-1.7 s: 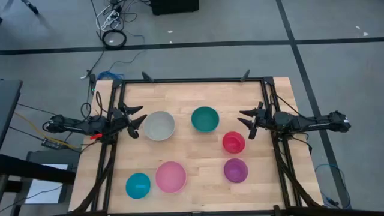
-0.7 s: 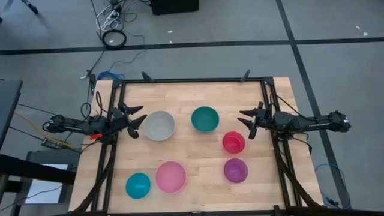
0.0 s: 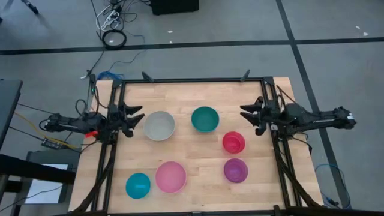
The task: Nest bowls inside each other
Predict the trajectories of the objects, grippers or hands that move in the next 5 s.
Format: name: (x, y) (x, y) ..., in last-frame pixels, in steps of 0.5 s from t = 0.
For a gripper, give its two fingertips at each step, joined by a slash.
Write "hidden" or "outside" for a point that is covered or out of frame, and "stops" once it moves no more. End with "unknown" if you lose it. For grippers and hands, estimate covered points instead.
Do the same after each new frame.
robot's left gripper: (142, 106)/(144, 114) (138, 93)/(144, 100) (142, 87)/(148, 93) (144, 88)/(149, 94) (151, 98)/(156, 106) (153, 118)/(156, 128) (154, 128)/(154, 138) (157, 124)/(158, 134) (157, 117)/(158, 127) (146, 119)/(147, 129) (146, 121)/(147, 132)
robot's right gripper: (239, 113)/(239, 107) (217, 100)/(222, 96) (203, 106)/(207, 101) (197, 104)/(200, 99) (197, 106)/(201, 101) (200, 106)/(206, 97) (200, 107)/(206, 97) (187, 109)/(193, 101) (172, 105)/(178, 98) (175, 122)/(180, 113) (179, 148)/(183, 139)

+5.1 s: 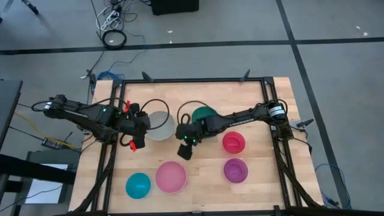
pink bowl: (171, 177) (170, 179) (169, 181) (168, 182) (169, 180) (173, 177) (173, 154) (167, 122) (162, 123) (162, 126) (163, 128)
robot's left gripper: (146, 121)/(147, 132) (146, 122)/(147, 133) (146, 122)/(147, 133) (146, 122)/(147, 133) (146, 122)/(148, 133) (146, 121)/(148, 132) (149, 119)/(151, 129) (149, 99)/(154, 110) (150, 98)/(155, 109) (149, 98)/(154, 109) (139, 100)/(144, 110)
robot's right gripper: (180, 151)/(184, 142) (179, 162)/(184, 154) (178, 164)/(182, 156) (173, 170)/(177, 163) (176, 171)/(180, 162) (177, 168)/(180, 164) (173, 144)/(173, 144) (168, 111)/(168, 111) (164, 113)/(164, 113) (163, 118)/(166, 112) (207, 104)/(211, 99)

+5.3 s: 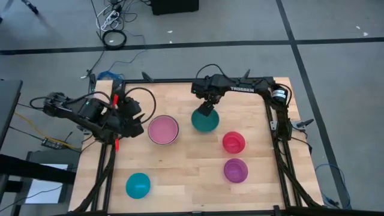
green bowl: (205, 119) (205, 119) (196, 117) (175, 125) (168, 125) (165, 128) stops
robot's left gripper: (139, 103)/(144, 113) (140, 104)/(145, 114) (140, 103)/(146, 113) (144, 102)/(150, 112) (145, 102)/(151, 112) (146, 102)/(151, 112) (145, 102)/(151, 112) (138, 109)/(143, 119) (137, 125)/(140, 136) (139, 126)/(142, 137) (140, 124)/(144, 135)
robot's right gripper: (209, 108)/(213, 103) (208, 114)/(211, 110) (201, 108)/(201, 108) (177, 112)/(177, 112) (169, 111)/(169, 111) (167, 119)/(169, 116) (168, 113)/(170, 109) (200, 113)/(202, 109) (223, 134)/(226, 130) (221, 145)/(224, 142) (221, 148)/(224, 145)

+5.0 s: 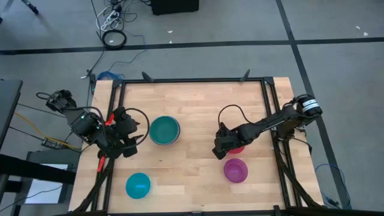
red bowl: (233, 142) (223, 133) (193, 117) (169, 121) (167, 125) (165, 130) stops
robot's left gripper: (140, 124)/(144, 135) (141, 122)/(144, 133) (141, 119)/(145, 130) (142, 118)/(146, 129) (142, 118)/(146, 129) (140, 128)/(143, 139) (132, 153)/(132, 164) (134, 155)/(134, 166) (133, 166)/(132, 176) (135, 168)/(135, 177) (139, 173)/(139, 173)
robot's right gripper: (221, 148)/(224, 145) (217, 143)/(217, 143) (187, 128)/(187, 128) (164, 131)/(164, 131) (165, 138)/(165, 135) (187, 131)/(188, 126) (218, 129)/(221, 124) (241, 146)/(244, 142) (240, 148)/(244, 144) (238, 147)/(242, 144) (237, 145)/(240, 141)

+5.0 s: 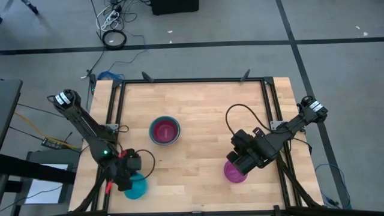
blue bowl: (135, 186) (156, 133) (161, 131) (165, 131) stops
purple bowl: (236, 170) (236, 170) (236, 170) (236, 170) (236, 170) (236, 170) (236, 170) (236, 170) (236, 170) (234, 169) (220, 162)
robot's left gripper: (137, 174)/(137, 175) (151, 119)/(151, 119) (157, 122)/(157, 122) (162, 120)/(163, 121) (159, 122)/(160, 125) (159, 124)/(162, 128) (160, 120)/(165, 128) (152, 117)/(156, 126) (140, 114)/(145, 124) (138, 111)/(143, 121) (138, 110)/(143, 119)
robot's right gripper: (237, 145)/(240, 142) (230, 138)/(234, 134) (224, 135)/(227, 131) (224, 135)/(227, 131) (224, 134)/(227, 131) (224, 133)/(227, 129) (224, 132)/(227, 129) (235, 147)/(238, 144) (236, 162)/(239, 159) (235, 163)/(238, 160) (230, 158)/(230, 158)

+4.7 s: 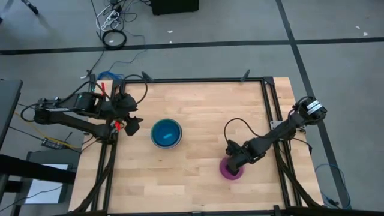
purple bowl: (232, 168) (210, 156) (188, 144) (167, 132) stops
robot's left gripper: (138, 110)/(143, 119) (138, 109)/(143, 118) (137, 108)/(143, 117) (138, 108)/(143, 117) (138, 108)/(144, 117) (139, 108)/(145, 117) (131, 93)/(127, 109) (104, 89)/(102, 103) (120, 99)/(120, 112) (130, 107)/(130, 119) (142, 113)/(142, 125)
robot's right gripper: (234, 161)/(234, 161) (217, 144)/(217, 144) (184, 120)/(184, 120) (168, 125)/(168, 125) (168, 124)/(170, 119) (170, 121)/(171, 114) (212, 128)/(208, 118) (263, 109)/(261, 99) (262, 116)/(260, 108) (253, 123)/(252, 115) (241, 123)/(242, 116)

